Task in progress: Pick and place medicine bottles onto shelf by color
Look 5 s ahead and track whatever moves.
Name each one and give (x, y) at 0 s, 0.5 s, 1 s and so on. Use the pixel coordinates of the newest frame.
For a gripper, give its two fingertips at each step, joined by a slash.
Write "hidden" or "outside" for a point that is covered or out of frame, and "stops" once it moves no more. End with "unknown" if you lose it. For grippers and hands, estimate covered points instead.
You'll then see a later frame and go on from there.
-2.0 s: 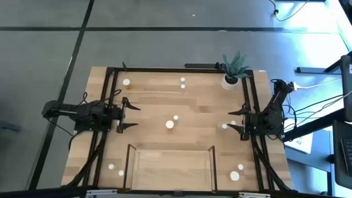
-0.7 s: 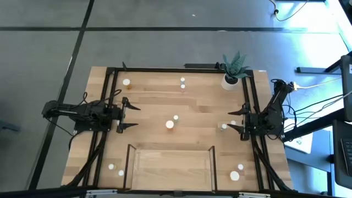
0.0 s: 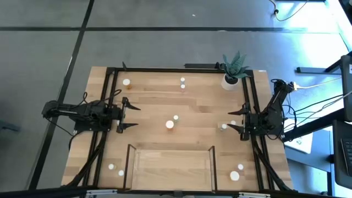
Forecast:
robot's left gripper: (141, 111)/(138, 124) (141, 111)/(138, 124) (141, 111)/(138, 124) (140, 107)/(139, 121) (141, 100)/(140, 115) (156, 96)/(156, 110) (163, 106)/(162, 119) (167, 113)/(166, 126) stops
robot's right gripper: (227, 124)/(228, 113) (230, 135)/(228, 124) (234, 142)/(229, 131) (226, 129)/(225, 118) (224, 125)/(223, 114) stops

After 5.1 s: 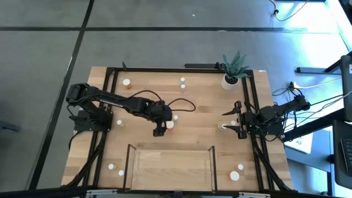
large orange bottle with white cap: (170, 126) (170, 126) hidden hidden hidden hidden hidden hidden (166, 125) (161, 133) (156, 147)
robot's left gripper: (167, 116)/(167, 129) (169, 119)/(169, 131) (171, 120)/(170, 132) (171, 120)/(171, 132) (171, 120)/(171, 130) (171, 121)/(171, 129) (171, 122)/(171, 129) (170, 121)/(171, 128) (167, 121)/(167, 128) (165, 123)/(165, 131) (158, 142)/(158, 150)

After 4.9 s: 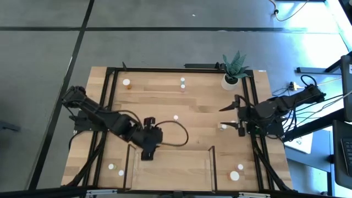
large orange bottle with white cap: (157, 144) (151, 160) (147, 170) hidden hidden hidden hidden hidden hidden hidden hidden
robot's left gripper: (160, 138)/(159, 146) (153, 153)/(152, 162) (149, 163)/(148, 172) (148, 170)/(146, 179) (151, 170)/(149, 179) (150, 171)/(148, 180) (149, 173)/(148, 182) (149, 173)/(148, 183) (150, 172)/(148, 185) stops
robot's right gripper: (220, 123)/(219, 111) (219, 132)/(215, 121) stops

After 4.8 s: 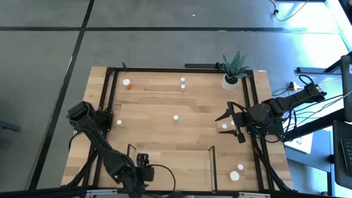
robot's left gripper: (150, 170)/(148, 185) (154, 168)/(151, 183) (154, 143)/(153, 157) (152, 121)/(153, 134) (150, 118)/(152, 130) (152, 112)/(154, 125) (151, 109)/(154, 121) stops
robot's right gripper: (218, 133)/(215, 121) (218, 133)/(215, 121) (218, 133)/(215, 121) (218, 133)/(215, 121) (217, 131)/(214, 119) (204, 117)/(206, 105) (188, 118)/(187, 107) (181, 121)/(179, 111) (177, 122)/(176, 113) (175, 122)/(174, 113) (175, 123)/(173, 114)

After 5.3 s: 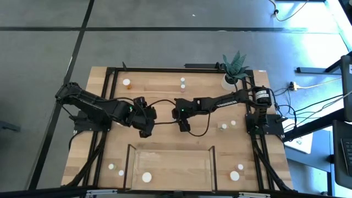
small green bottle with white cap: hidden hidden hidden hidden hidden hidden hidden hidden (171, 162) (170, 168) (164, 171)
robot's left gripper: (150, 110)/(153, 122) (150, 110)/(153, 122) (150, 110)/(153, 122) (150, 110)/(153, 122) (150, 110)/(153, 122) (150, 110)/(153, 122) (150, 111)/(153, 124) (152, 119)/(154, 132) (153, 131)/(153, 145) (154, 140)/(153, 154) (152, 144)/(151, 158)
robot's right gripper: (175, 122)/(174, 115) (174, 121)/(174, 116) (174, 121)/(174, 116) (174, 121)/(174, 116) (174, 120)/(174, 116) (174, 121)/(173, 117) (172, 130)/(171, 126) (171, 152)/(170, 147) (171, 165)/(170, 159) (169, 171)/(167, 166) (162, 174)/(161, 168)

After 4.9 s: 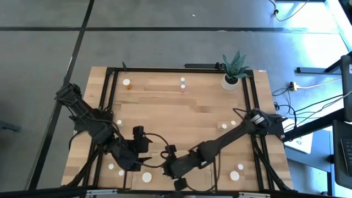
robot's left gripper: (152, 143)/(151, 158) (151, 145)/(150, 160) (151, 145)/(150, 160) (150, 148)/(148, 162) (148, 150)/(145, 165) (148, 150)/(145, 165) (148, 150)/(145, 165) (148, 150)/(145, 165) (146, 149)/(144, 164) (138, 155)/(135, 169) (139, 143)/(138, 158)
robot's right gripper: (163, 173)/(162, 168) (161, 178)/(160, 173) (161, 180)/(159, 175) (161, 180)/(159, 175) (161, 181)/(159, 175) (161, 183)/(158, 173) (160, 183)/(157, 173) (165, 173)/(162, 163) (178, 156)/(176, 145) (191, 148)/(191, 137) (188, 129)/(189, 119)

